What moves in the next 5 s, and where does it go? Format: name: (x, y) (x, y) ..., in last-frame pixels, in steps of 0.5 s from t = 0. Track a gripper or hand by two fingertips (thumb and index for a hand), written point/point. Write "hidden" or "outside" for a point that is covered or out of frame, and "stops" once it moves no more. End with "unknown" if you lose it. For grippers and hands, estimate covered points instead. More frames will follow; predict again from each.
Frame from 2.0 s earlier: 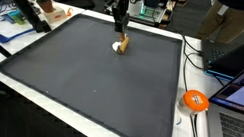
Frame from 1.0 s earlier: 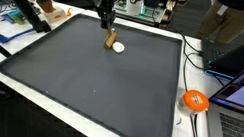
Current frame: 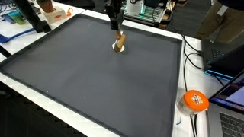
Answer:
wooden dough roller: (119, 41) (116, 40) (111, 40) (118, 41) (124, 40) (118, 39) (121, 29) (125, 18) (129, 9) (127, 14) (125, 18)
gripper: (118, 20)/(115, 24) (115, 20)/(113, 25) (109, 20)/(107, 25) (114, 18)/(112, 24) (124, 22)/(122, 28) (117, 19)/(114, 24) (106, 17)/(102, 22) outside outside outside outside

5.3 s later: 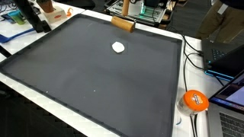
wooden dough roller: (124, 21) (122, 24) (121, 27) (119, 30) (118, 32) (118, 35) (120, 33) (120, 30) (119, 31) (118, 34) (117, 36)
gripper: outside outside outside/(129, 3) (120, 6)/(127, 9) (120, 8)/(127, 11) (120, 12)/(126, 16) (121, 10)/(128, 13) (120, 2)/(128, 5) (117, 5)/(125, 9) (116, 8)/(124, 12) (112, 10)/(120, 15)

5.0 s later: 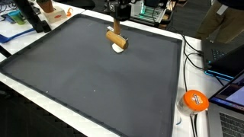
wooden dough roller: (117, 36) (119, 39) (118, 41) (117, 42) (115, 44) (113, 49) (113, 47) (116, 47) (117, 52) stops
gripper: (112, 10)/(120, 15) (113, 13)/(121, 18) (110, 19)/(118, 24) (108, 21)/(116, 26) (105, 24)/(113, 30) (102, 29)/(110, 35) (101, 32)/(110, 36) (103, 32)/(112, 36) (103, 39)/(111, 43) (103, 41)/(111, 45) (104, 43)/(111, 47)

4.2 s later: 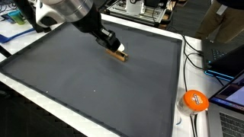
wooden dough roller: (117, 54) (116, 53) (116, 51) (117, 42) (125, 30) (133, 22) (133, 21) (128, 27) (131, 23) (138, 28) (131, 31)
gripper: (102, 40)/(110, 45) (104, 42)/(112, 46) (103, 41)/(111, 46) (100, 16)/(109, 22) (112, 0)/(123, 5) outside outside outside outside/(130, 0) (137, 4)/(137, 10) (135, 4)/(134, 10)

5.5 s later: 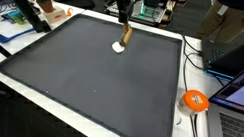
wooden dough roller: (126, 35) (125, 39) (124, 43) (121, 44) (121, 44) (120, 44) (120, 44) (119, 43) (118, 43) (114, 38) (108, 29)
gripper: (126, 11)/(124, 17) (127, 17)/(123, 22) (127, 22)/(122, 26) (126, 25)/(121, 28) (127, 25)/(121, 29) (127, 26)/(121, 30) (127, 27)/(121, 30) (126, 27)/(120, 30) (125, 27)/(119, 30) (122, 26)/(115, 29) (107, 21)/(100, 24)

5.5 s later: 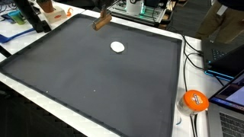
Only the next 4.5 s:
wooden dough roller: (102, 20) (119, 14) (132, 21) (127, 20) (126, 21) (121, 18) (117, 17) (117, 18) (113, 19) (109, 20)
human hand: outside outside outside outside outside outside (224, 13)/(225, 17) (229, 14)/(231, 18) (233, 15)/(235, 19) (234, 15)/(237, 19)
gripper: outside/(101, 1) outside outside outside outside outside outside outside outside outside

